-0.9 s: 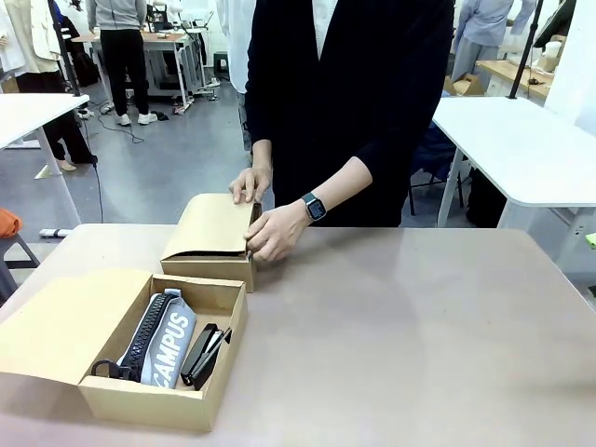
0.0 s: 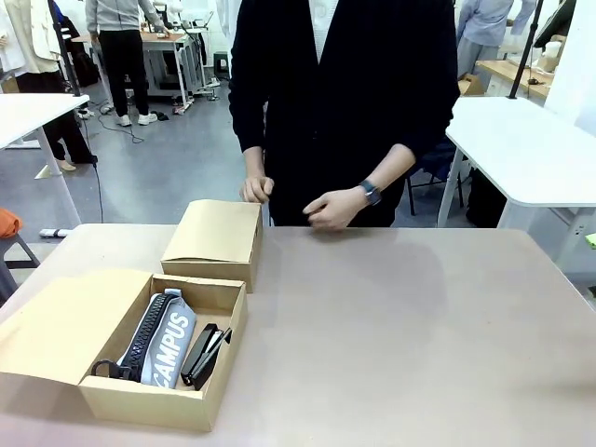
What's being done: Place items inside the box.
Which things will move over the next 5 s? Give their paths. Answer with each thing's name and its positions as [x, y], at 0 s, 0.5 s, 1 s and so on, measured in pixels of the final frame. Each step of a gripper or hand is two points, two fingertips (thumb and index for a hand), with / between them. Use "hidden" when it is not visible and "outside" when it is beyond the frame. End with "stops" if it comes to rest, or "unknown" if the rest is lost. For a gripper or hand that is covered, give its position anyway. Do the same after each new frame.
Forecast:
cardboard stationery box with hinged lid: [130, 345] [130, 345] [133, 345] [138, 341] [138, 333] [146, 326] [167, 331] [185, 346] [189, 356] [187, 349] [186, 345]
grey CAMPUS pencil case: [156, 343] [156, 343] [164, 345] [176, 349] [177, 349] [177, 349] [177, 349] [177, 349] hidden hidden [177, 349]
black stapler: [205, 356] [205, 356] [213, 358] [227, 360] [228, 360] [228, 360] [228, 360] [228, 360] hidden hidden [228, 360]
hand on the left: [268, 194]/[265, 201] [264, 227]/[256, 237] [253, 234]/[246, 245] [257, 236]/[250, 247] [262, 229]/[254, 241] [280, 226]/[273, 237] [291, 226]/[283, 237] stops
hand on the right: [304, 211]/[309, 221] [364, 227]/[371, 236] [383, 236]/[390, 247] [386, 240]/[393, 251] [383, 235]/[391, 247] [388, 229]/[395, 240] [397, 227]/[402, 237] stops
robot's left gripper: outside outside [36, 302]/[38, 268] [34, 282]/[48, 246] [40, 302]/[65, 258] [90, 300]/[114, 252] [102, 303]/[129, 255] [145, 347]/[177, 302] [183, 353]/[208, 309] [179, 334]/[201, 291] [54, 302]/[91, 280]

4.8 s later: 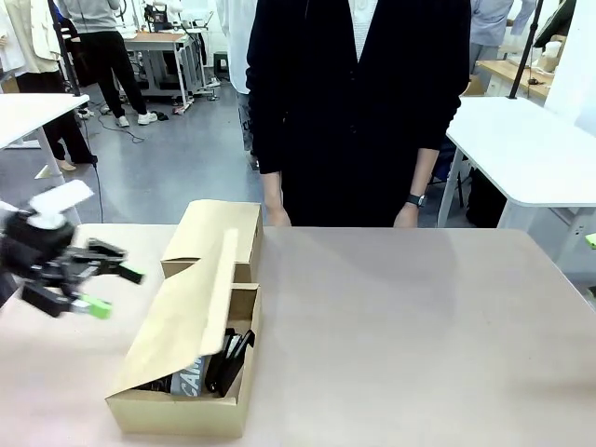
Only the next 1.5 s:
robot's left gripper: [107, 314]/[139, 279] [15, 276]/[55, 286] [17, 242]/[54, 274] [13, 251]/[52, 279]

